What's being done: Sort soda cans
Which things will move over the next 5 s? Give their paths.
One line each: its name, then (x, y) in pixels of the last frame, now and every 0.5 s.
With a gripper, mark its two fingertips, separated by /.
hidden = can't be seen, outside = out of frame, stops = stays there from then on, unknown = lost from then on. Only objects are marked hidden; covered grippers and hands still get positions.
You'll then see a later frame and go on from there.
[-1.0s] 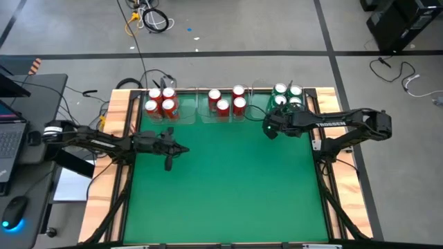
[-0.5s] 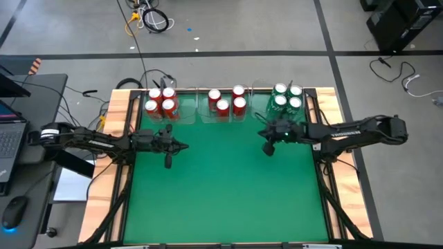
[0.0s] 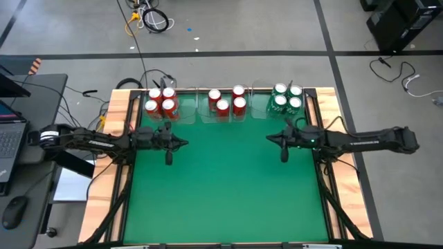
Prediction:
robot's left gripper: (189, 143)/(189, 143) (188, 137)/(188, 137) (185, 131)/(185, 131) (174, 123)/(174, 123) (170, 129)/(170, 129) (171, 132)/(171, 132) stops
robot's right gripper: (266, 137)/(266, 137) (277, 135)/(277, 135) (277, 132)/(277, 132) (278, 130)/(278, 130) (278, 130)/(278, 130) (279, 125)/(279, 125) stops

